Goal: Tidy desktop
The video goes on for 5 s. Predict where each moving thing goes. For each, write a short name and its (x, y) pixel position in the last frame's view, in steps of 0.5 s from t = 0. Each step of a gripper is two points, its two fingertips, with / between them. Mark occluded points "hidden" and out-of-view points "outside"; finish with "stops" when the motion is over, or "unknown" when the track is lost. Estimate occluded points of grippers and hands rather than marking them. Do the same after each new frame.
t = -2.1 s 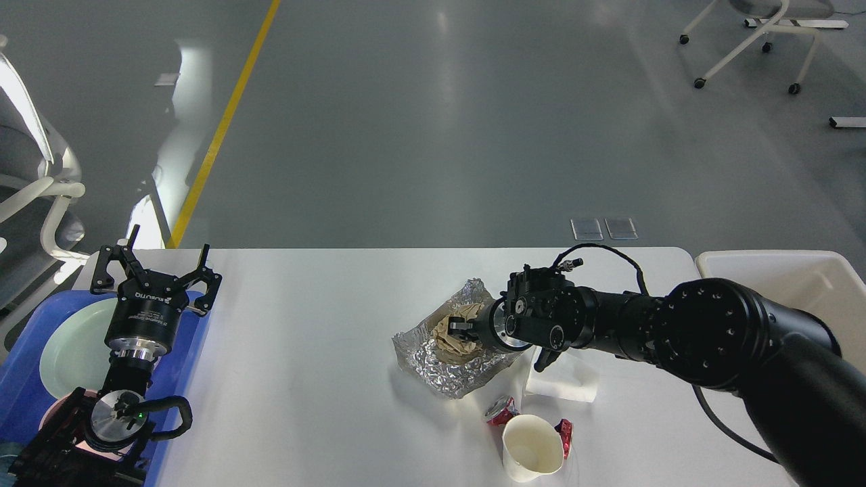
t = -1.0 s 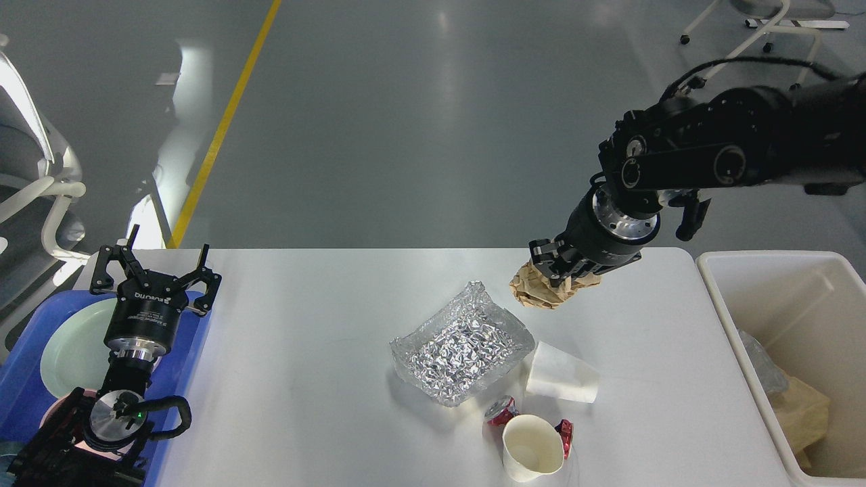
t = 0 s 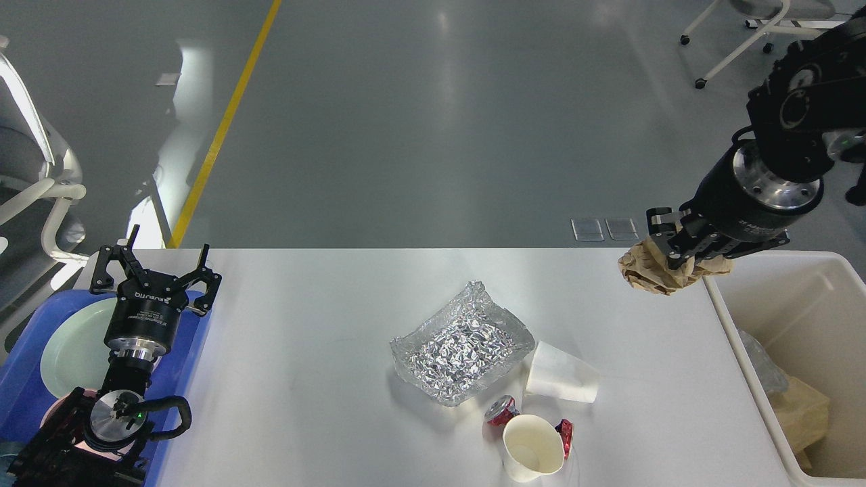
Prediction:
crumpled brown paper: (667, 268) (803, 249) (859, 323) (838, 393) (820, 398) hidden hidden hidden hidden hidden hidden
robot's right gripper: (685, 253)/(685, 253) (831, 247)/(831, 247) outside (834, 398)/(834, 398) (799, 381)/(851, 424) (809, 373)/(861, 415) (808, 323)/(862, 360) (754, 236)/(824, 247) (657, 222)/(739, 214) (620, 276)/(705, 271) (549, 268)/(628, 255)

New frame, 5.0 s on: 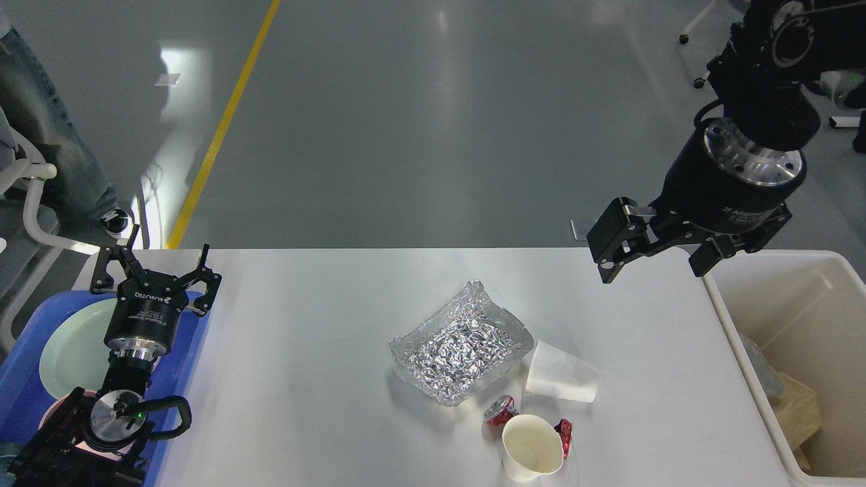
aluminum foil tray: (461, 345) (461, 345) (461, 345) (461, 345) (461, 345) (461, 345) (461, 345) (461, 339) (489, 303) (561, 257) (664, 238)
robot's right gripper: (553, 267)/(633, 255) (386, 295)/(455, 267) (394, 340)/(450, 314) (402, 387)/(451, 364) (403, 404)/(447, 374) (409, 399)/(446, 376) (427, 395)/(427, 395) (429, 389)/(429, 389) (426, 338)/(426, 338) (500, 269)/(500, 269) (616, 267)/(616, 267)

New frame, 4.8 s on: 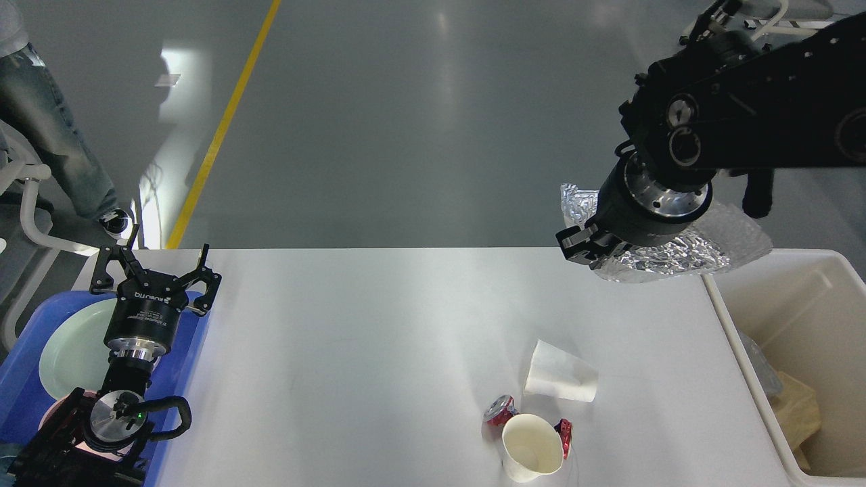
aluminum foil tray: (664, 238) hidden hidden hidden (846, 404) (836, 411) (824, 417) (812, 428) stops
robot's right gripper: (587, 257)/(587, 257) (696, 254)/(696, 254) (863, 280)/(863, 280) (846, 335)/(846, 335) (809, 354)/(809, 354) (790, 363)/(790, 363) (795, 330)/(832, 378) (777, 294)/(822, 333) (740, 204)/(805, 218) (678, 207)/(754, 198) (627, 293)/(710, 284)

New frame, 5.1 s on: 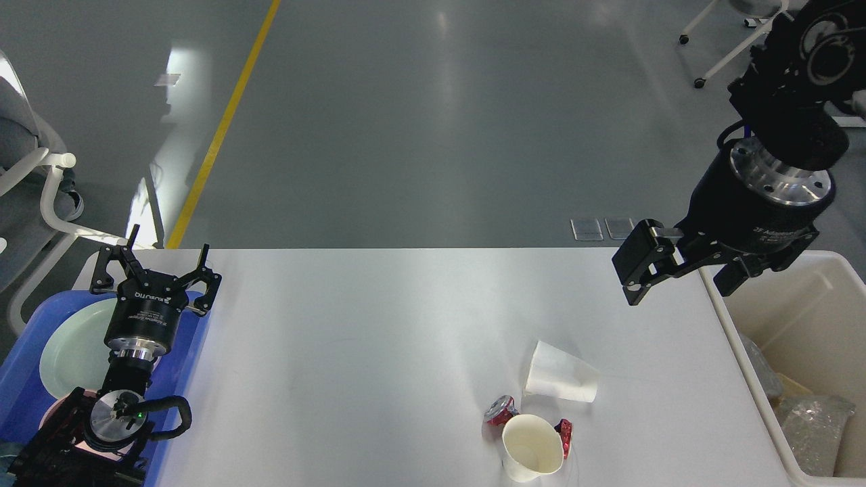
white paper cup: (532, 448) (532, 448) (532, 448) (532, 448) (532, 448) (533, 449) (533, 450) (534, 424) (566, 321) (615, 280) (723, 277)
robot's right gripper: (630, 292)/(714, 284) (625, 286)/(709, 283) (621, 291)/(704, 289) (560, 370)/(626, 378) (538, 431)/(595, 436) (558, 452)/(559, 452) (556, 456)/(556, 456) (560, 428)/(560, 428) (594, 311)/(594, 311) (630, 292)/(630, 292) (782, 280)/(782, 280)

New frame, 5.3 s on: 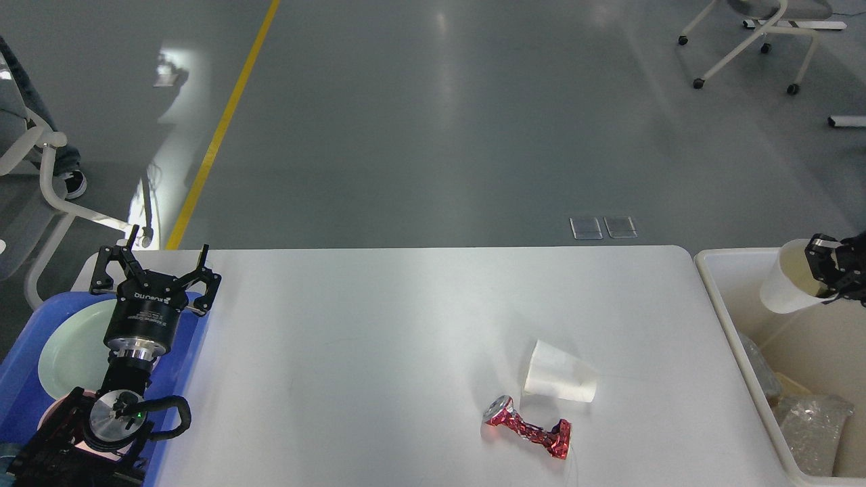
white paper cup: (796, 277) (832, 337) (798, 372) (793, 383) (798, 386) hidden hidden hidden hidden hidden hidden
robot's right gripper: (830, 295)/(830, 295) (862, 352)/(862, 352) (816, 392)/(816, 392) (818, 400)/(818, 400) (814, 367)/outside (813, 333)/outside (777, 243)/(846, 258) (683, 221)/(762, 218) (621, 260)/(703, 253) (619, 263)/(702, 256) (562, 262)/(635, 282)

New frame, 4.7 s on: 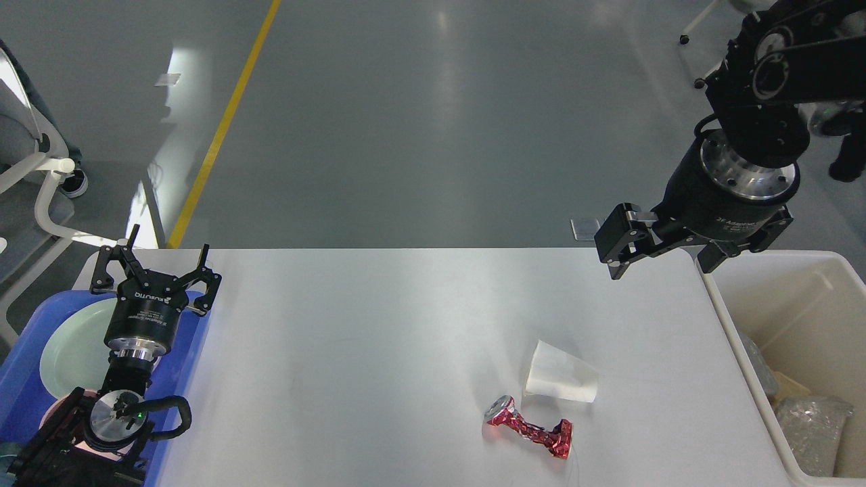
white paper cup: (560, 373) (560, 373) (560, 373) (549, 369) (540, 370) (534, 365) stops
robot's right gripper: (615, 266)/(697, 260) (541, 234)/(601, 277) (557, 291)/(586, 348) (575, 331)/(579, 385) (566, 353)/(567, 405) (552, 341)/(550, 392) (546, 338)/(547, 389) (550, 298)/(580, 348) (547, 272)/(617, 280) (557, 256)/(634, 255) (540, 259)/(609, 275)

